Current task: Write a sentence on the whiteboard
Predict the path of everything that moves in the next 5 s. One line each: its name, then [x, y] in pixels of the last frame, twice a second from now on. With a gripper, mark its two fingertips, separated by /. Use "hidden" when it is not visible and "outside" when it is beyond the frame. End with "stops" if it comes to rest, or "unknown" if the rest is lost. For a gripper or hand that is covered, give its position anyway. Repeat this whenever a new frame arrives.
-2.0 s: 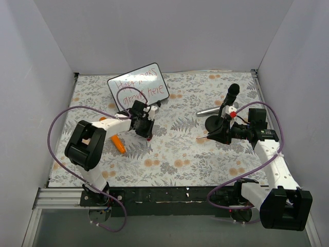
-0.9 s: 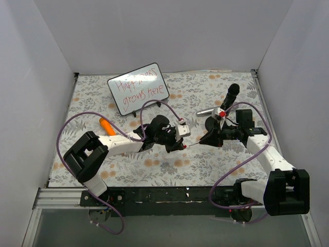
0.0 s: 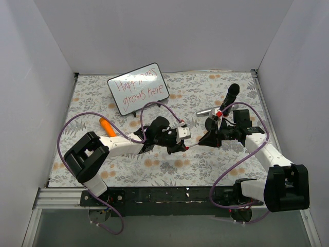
robot's left gripper: [186, 149]/[186, 150] [186, 148]/[187, 150] [188, 149]/[188, 150] [188, 148]/[189, 150] [190, 146]/[191, 147] [191, 146]/[192, 147] [192, 146]/[193, 147] [192, 146]/[193, 148] [190, 144]/[192, 152] [189, 144]/[191, 152] [192, 149]/[192, 150]

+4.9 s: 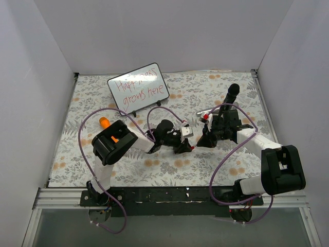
white marker pen: [200, 144] [200, 142] [199, 140] [191, 145] [177, 140] [171, 144] stops
red marker cap: [191, 148] [191, 148] [191, 147] [181, 151] [169, 150] [164, 154] stops
robot's left gripper: [191, 149]/[192, 151] [192, 150]/[192, 151] [193, 147]/[193, 148] [181, 151]/[181, 153] [169, 152]/[170, 153] [158, 149]/[166, 152] [129, 105]/[144, 105] [124, 112]/[139, 115] [122, 115]/[138, 118] [120, 119]/[136, 125] [120, 118]/[137, 124]
robot's right gripper: [197, 144]/[197, 143] [196, 144]/[197, 143] [196, 141]/[196, 140] [193, 149]/[195, 140] [202, 140]/[205, 129] [204, 140]/[208, 130] [216, 124]/[225, 111] [232, 108]/[251, 102] [231, 111]/[250, 107] [223, 125]/[238, 116] [221, 133]/[233, 123]

